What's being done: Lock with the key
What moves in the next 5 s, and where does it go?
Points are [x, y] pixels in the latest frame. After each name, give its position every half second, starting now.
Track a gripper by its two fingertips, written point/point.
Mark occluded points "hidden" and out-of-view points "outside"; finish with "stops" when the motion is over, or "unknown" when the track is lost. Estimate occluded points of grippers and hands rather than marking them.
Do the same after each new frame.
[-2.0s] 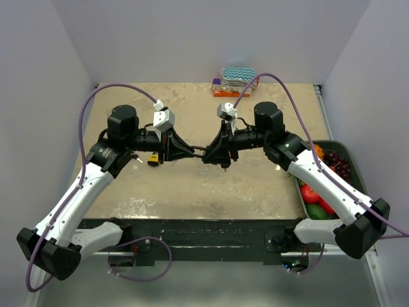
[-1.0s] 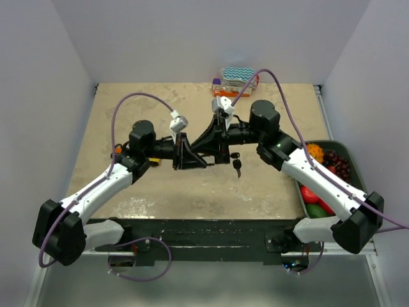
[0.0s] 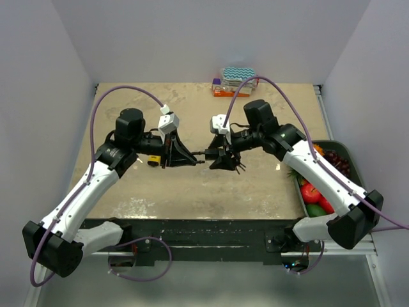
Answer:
black padlock: [209, 155] [209, 155] [211, 155] [211, 151] [211, 151] [212, 155] [214, 156] [213, 157] [213, 160] [212, 165] [207, 160]
bunch of black-headed keys: [236, 164] [234, 159] [229, 164] [235, 159] [236, 160] [238, 163] [239, 163] [237, 164] [233, 168] [229, 174] [224, 168]
robot's left gripper: [196, 160]/[196, 161] [197, 156]/[197, 158] [198, 157]/[198, 158] [199, 152]/[199, 153] [199, 147]/[199, 149] [202, 152]/[202, 154] [205, 155]/[205, 156] [206, 156]/[206, 157] [210, 162]/[210, 163] [208, 166]/[208, 168] [199, 158]/[199, 159]
robot's right gripper: [210, 166]/[209, 148] [210, 168]/[208, 157] [213, 170]/[212, 148] [213, 168]/[212, 151] [210, 168]/[209, 158] [211, 176]/[209, 168] [213, 179]/[210, 170] [211, 177]/[208, 169] [210, 181]/[207, 173] [210, 185]/[207, 177] [217, 166]/[218, 150]

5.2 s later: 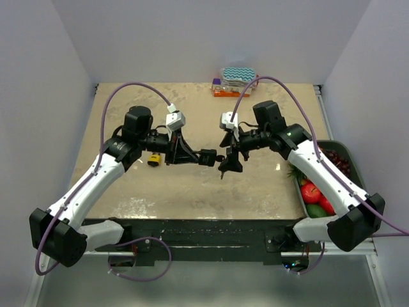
black padlock: [204, 157] [204, 158] [204, 155] [208, 134] [206, 127] [203, 129] [199, 130] [197, 130] [197, 132] [198, 134] [190, 115]
bunch of black-headed keys: [222, 165] [223, 166] [223, 164] [222, 150] [218, 146] [213, 146] [209, 145] [206, 145] [206, 146] [208, 148] [211, 157]
robot's left gripper: [198, 158]/[198, 159] [198, 158]/[199, 160] [198, 144]/[201, 156] [186, 125]/[199, 122] [197, 129]/[208, 122] [199, 133]/[208, 125] [198, 132]/[204, 125] [195, 132]/[202, 126] [196, 136]/[203, 130] [196, 135]/[203, 129] [187, 116]/[195, 110]
robot's right gripper: [219, 168]/[220, 146] [211, 170]/[210, 152] [209, 164]/[210, 157] [212, 138]/[217, 133] [200, 138]/[206, 134] [199, 137]/[204, 133] [196, 139]/[208, 130] [204, 142]/[213, 134] [204, 143]/[207, 140] [206, 141]/[206, 141] [211, 149]/[212, 148]

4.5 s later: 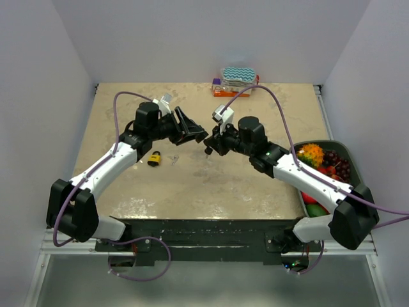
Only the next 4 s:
black padlock: [198, 134] [189, 114] [194, 152] [195, 160] [196, 162] stops
bunch of black-headed keys: [208, 148] [212, 157] [219, 155] [218, 161] [217, 163] [215, 164] [215, 165] [221, 166] [223, 164]
robot's left gripper: [196, 135]/[203, 129] [186, 116]/[194, 110] [188, 153]/[199, 153] [188, 166]/[199, 166] [191, 163]/[202, 163] [189, 162]/[204, 161] [186, 151]/[205, 151] [173, 135]/[192, 134] [149, 115]/[168, 115]
robot's right gripper: [206, 141]/[206, 141] [212, 149]/[212, 149] [221, 149]/[221, 149] [219, 158]/[219, 158] [217, 159]/[217, 159] [218, 159]/[218, 159] [220, 160]/[220, 160] [224, 157]/[228, 156] [222, 139]/[240, 132]

